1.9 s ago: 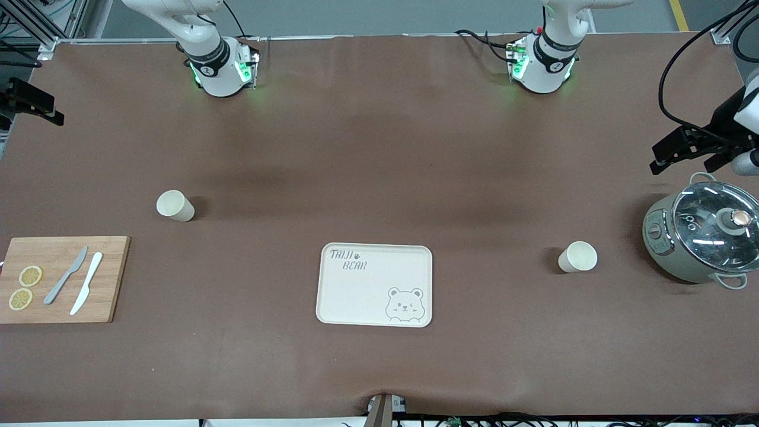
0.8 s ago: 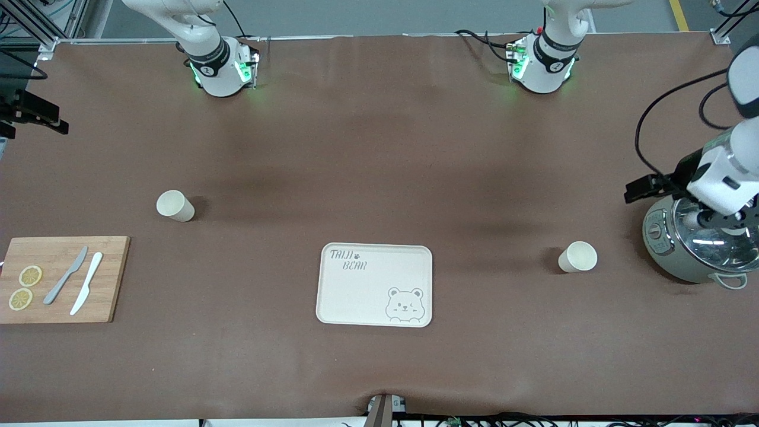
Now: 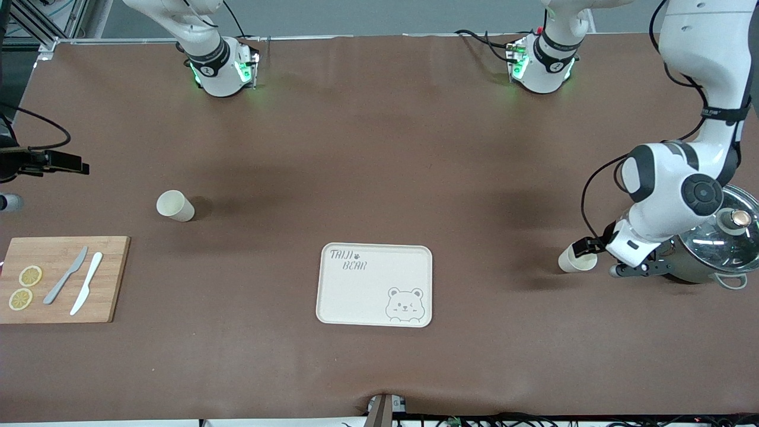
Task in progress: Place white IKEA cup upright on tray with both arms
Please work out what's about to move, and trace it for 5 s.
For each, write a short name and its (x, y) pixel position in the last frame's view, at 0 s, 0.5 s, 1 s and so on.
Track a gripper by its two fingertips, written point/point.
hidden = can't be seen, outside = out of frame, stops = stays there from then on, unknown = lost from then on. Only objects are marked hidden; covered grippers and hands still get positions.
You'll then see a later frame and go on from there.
white cup: (578, 257) (578, 257) (562, 257) (519, 262) (448, 264) (421, 264) (412, 263) stops
white cup: (176, 205) (176, 205) (176, 205) (176, 205) (176, 205) (176, 204) (173, 201) (180, 203) (237, 219) (299, 239) (319, 251)
robot's left gripper: (577, 255)/(609, 252) (575, 257)/(591, 256) (575, 258)/(576, 258) (531, 262)/(532, 262) (453, 262)/(454, 262) (428, 263)/(429, 263) (415, 264)/(428, 260) (457, 282)/(491, 268) (555, 282)/(590, 267) (622, 255)/(660, 240) (657, 242)/(699, 230)
robot's right gripper: (44, 171)/(86, 169) (55, 173)/(95, 175) (90, 188)/(126, 190) (116, 192)/(147, 196) (131, 191)/(157, 196) (153, 194)/(166, 198) (164, 194)/(165, 195) (157, 195)/(158, 195) (230, 209)/(231, 210) (300, 229)/(301, 230) (330, 249)/(331, 250)

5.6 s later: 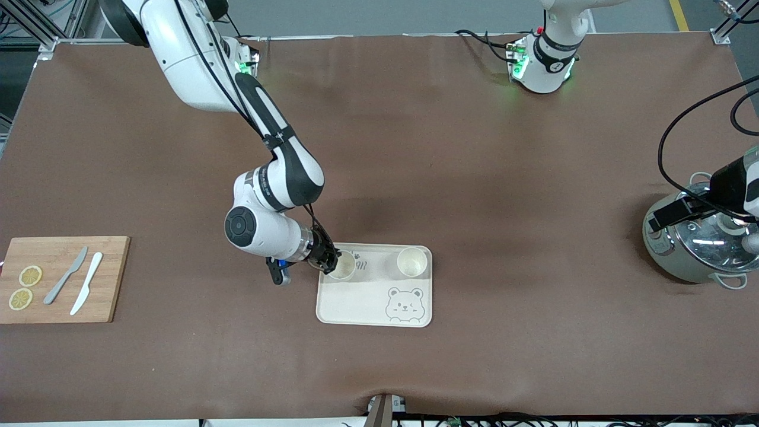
robot's left gripper: (654, 227)/(697, 215) (655, 215)/(698, 204) (653, 214)/(697, 203) (654, 214)/(697, 203) (654, 214)/(697, 203) (653, 212)/(698, 204) (652, 194)/(699, 190) (649, 184)/(697, 182) (627, 173)/(676, 173) (629, 172)/(678, 172) (632, 172)/(682, 172)
robot's right gripper: (338, 254)/(338, 255) (335, 247)/(341, 263) (318, 236)/(334, 266) (264, 216)/(288, 245) (197, 190)/(229, 213) (119, 169)/(157, 178) (49, 161)/(95, 160) (24, 143)/(75, 141) stops

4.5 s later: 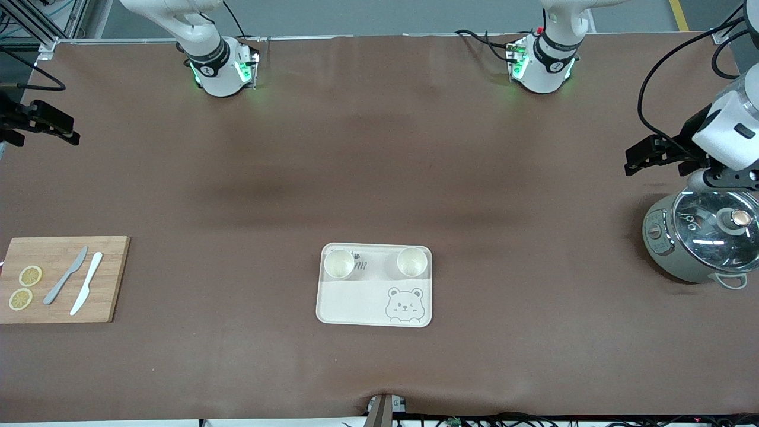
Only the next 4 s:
robot's left gripper: (629, 172)/(678, 172) (633, 172)/(682, 172) (637, 170)/(687, 170) (637, 169)/(687, 169) (638, 169)/(687, 169) (643, 170)/(693, 169) (648, 169)/(698, 170) stops

